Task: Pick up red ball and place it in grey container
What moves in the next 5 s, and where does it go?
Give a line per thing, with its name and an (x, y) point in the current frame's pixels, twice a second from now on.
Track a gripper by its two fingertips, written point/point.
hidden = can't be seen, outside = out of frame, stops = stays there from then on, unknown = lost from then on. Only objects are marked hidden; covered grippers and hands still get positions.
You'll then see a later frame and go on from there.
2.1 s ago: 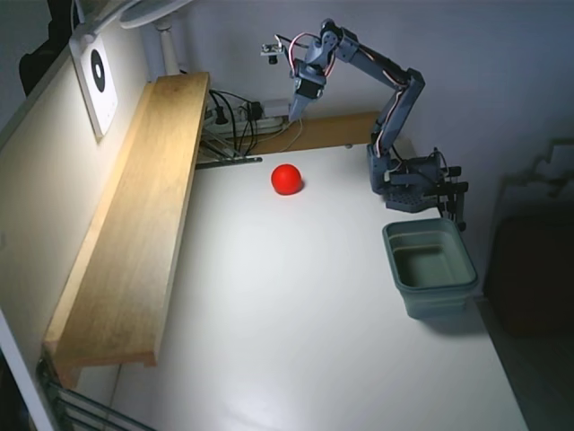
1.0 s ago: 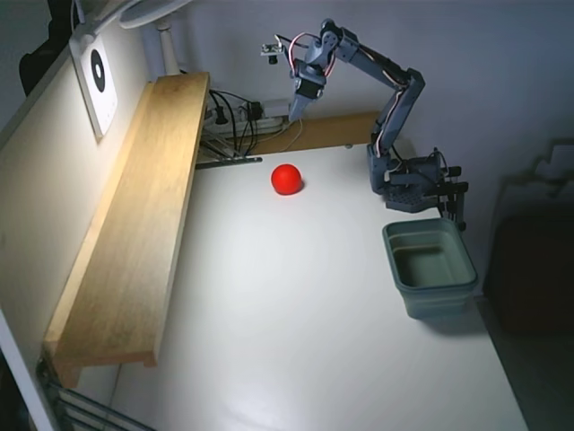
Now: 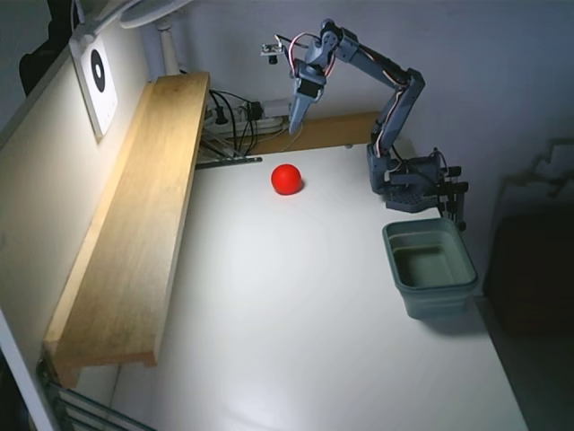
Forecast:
gripper: (290, 122)/(289, 136) (291, 117)/(287, 134) (296, 108)/(284, 124) (296, 108)/(284, 124) (285, 117)/(272, 134) (278, 117)/(263, 133) (267, 118)/(251, 134) (267, 132)/(251, 148) (270, 150)/(255, 167) (272, 165)/(257, 181) (276, 174)/(261, 191)

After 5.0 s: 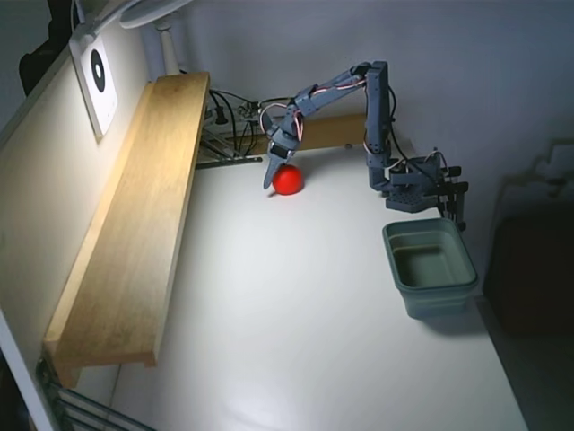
red ball: (287, 180) (288, 181) (289, 181) (289, 181) (289, 181) (288, 181) (288, 176) (286, 156) (279, 133) (272, 123) (272, 134)
gripper: (276, 174)/(261, 191) (282, 173)/(268, 190) (287, 171)/(272, 188) (287, 171)/(273, 188) (289, 175)/(274, 192) (287, 176)/(277, 189) (287, 177)/(278, 188) (286, 155)/(276, 166) (280, 122)/(269, 132) (273, 111)/(263, 121) (263, 134)/(264, 146)

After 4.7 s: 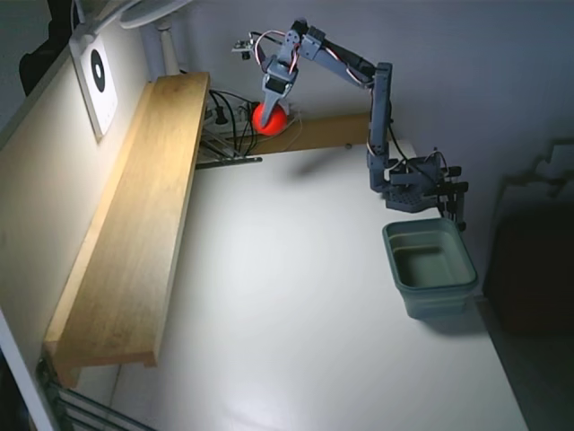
red ball: (269, 119) (274, 144) (323, 158) (372, 172) (403, 181) (404, 191) (404, 193) (417, 237) (429, 269) (433, 269) (435, 268)
gripper: (268, 117)/(261, 129) (266, 144)/(271, 156) (290, 169)/(309, 178) (342, 186)/(371, 191) (388, 191)/(421, 191) (388, 201)/(422, 201) (388, 204)/(422, 205) (388, 201)/(438, 202) (388, 201)/(438, 202) (370, 200)/(415, 203) (330, 187)/(361, 193)

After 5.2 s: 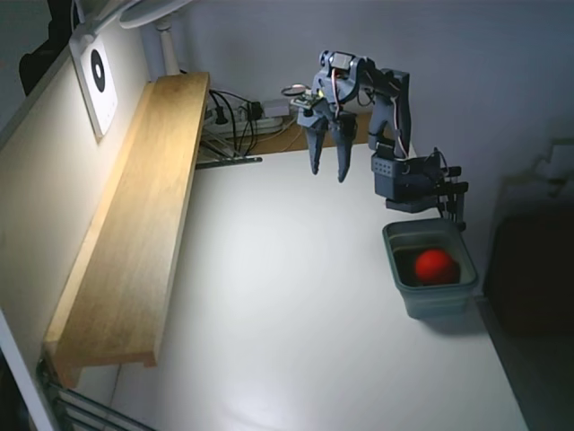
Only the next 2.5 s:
gripper: (315, 179)/(338, 186) (289, 155)/(297, 161) (285, 135)/(287, 138) (289, 124)/(289, 125) stops

